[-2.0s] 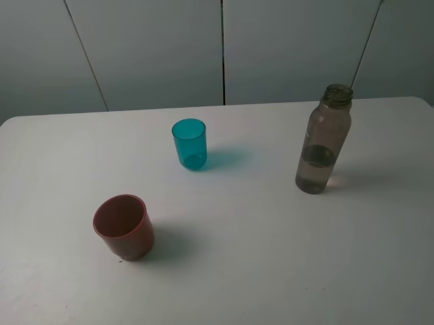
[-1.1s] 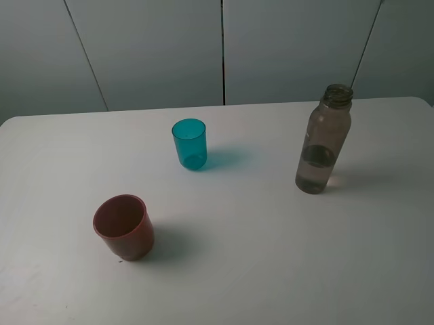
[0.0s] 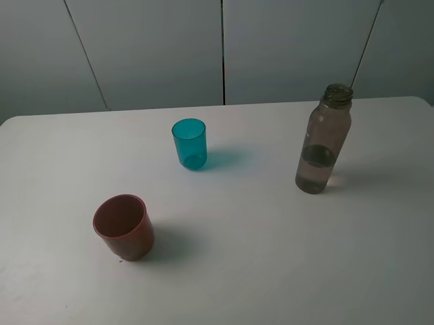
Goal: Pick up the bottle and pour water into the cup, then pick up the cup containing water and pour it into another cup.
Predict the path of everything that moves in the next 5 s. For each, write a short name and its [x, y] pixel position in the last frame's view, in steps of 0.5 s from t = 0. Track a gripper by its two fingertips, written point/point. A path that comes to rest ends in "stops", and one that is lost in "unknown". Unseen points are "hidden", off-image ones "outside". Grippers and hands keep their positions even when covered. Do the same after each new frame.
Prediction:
black robot gripper: outside [404, 57]/[433, 59] [369, 101]/[417, 98] [345, 135]/[406, 127] [333, 136]/[391, 130] [317, 148]/[371, 142] [310, 145]/[362, 138] [303, 142]/[353, 134] [293, 146]/[340, 138] [286, 141]/[331, 135] [287, 136]/[326, 131]

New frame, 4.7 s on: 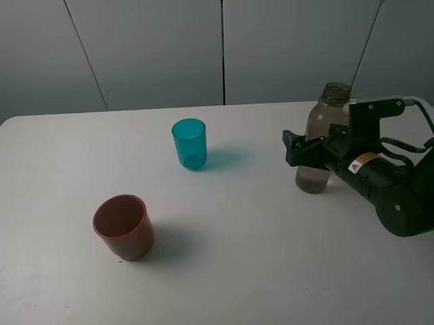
smoky transparent bottle: [323, 139] [318, 137] [316, 137] [319, 125] [322, 113] [303, 99] [282, 98] [265, 112] [250, 103] [247, 99] [243, 96]
black robot gripper: [284, 137]/[330, 131] [290, 136]/[324, 131] [290, 136]/[323, 131] [291, 128]/[325, 118] [292, 119]/[327, 105] [274, 110]/[305, 88] [258, 111]/[283, 83] [249, 128]/[265, 97] [238, 120]/[248, 87] [235, 117]/[242, 84] [233, 114]/[236, 80]

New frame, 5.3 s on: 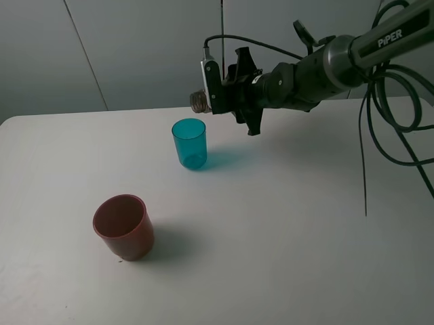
smoky transparent bottle: [241, 94] [241, 84] [242, 79] [242, 77] [243, 75] [239, 74] [236, 72] [234, 66] [232, 58] [232, 55] [231, 60]
black robot gripper: [231, 112]/[233, 79] [235, 103]/[228, 71] [237, 100]/[227, 67] [238, 98]/[226, 66] [239, 96]/[226, 65] [239, 94]/[221, 66] [238, 92]/[216, 65] [236, 86]/[213, 59] [235, 78]/[211, 52] [235, 76]/[210, 49] [232, 81]/[212, 52]

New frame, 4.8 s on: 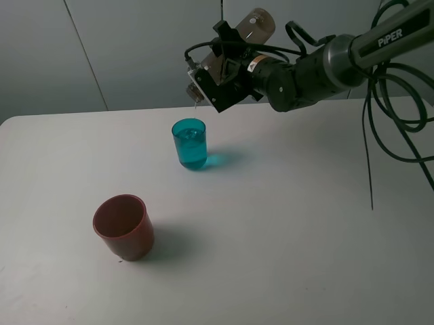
smoky transparent bottle: [232, 55] [230, 72] [256, 62] [270, 72] [271, 87] [270, 94] [272, 98] stops
black robot gripper: [235, 76]/[210, 49] [228, 92]/[216, 60] [237, 70]/[257, 52] [247, 74]/[275, 68] [248, 90]/[277, 84] [248, 96]/[276, 90] [246, 87]/[282, 82] [251, 42]/[290, 38] [242, 43]/[280, 33] [222, 80]/[260, 61] [203, 117]/[240, 89]

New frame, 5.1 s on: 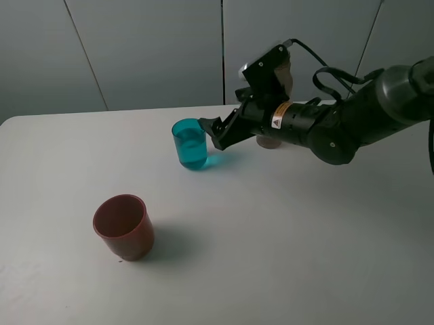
teal translucent cup: [190, 144] [190, 144] [190, 144] [190, 144] [190, 144] [190, 144] [189, 142] [192, 140] [194, 138] [195, 137] [189, 130]
black robot gripper: [199, 123]/[237, 93] [197, 155]/[229, 124] [191, 159]/[223, 130] [181, 160]/[214, 135] [177, 159]/[209, 135] [172, 155]/[204, 133] [170, 153]/[202, 132] [172, 150]/[202, 131] [174, 147]/[203, 131] [175, 145]/[202, 131] [170, 140]/[196, 125]

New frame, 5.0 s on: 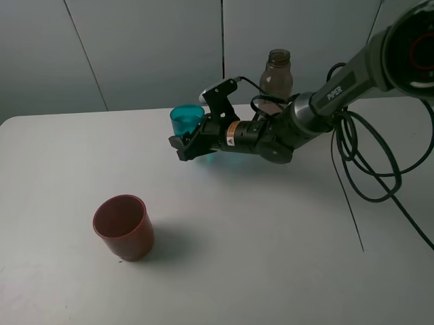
teal translucent cup: [189, 130] [193, 119] [216, 125] [217, 137] [199, 146] [187, 149] [181, 153] [175, 154] [174, 150] [167, 156] [155, 173]
black robot gripper: [170, 140]/[196, 125] [172, 132]/[200, 115] [194, 142]/[224, 121] [197, 158]/[227, 132] [180, 171]/[208, 141] [170, 177]/[195, 143] [166, 181]/[189, 146] [164, 183]/[183, 147] [165, 178]/[181, 143] [161, 181]/[173, 145] [154, 196]/[160, 158]

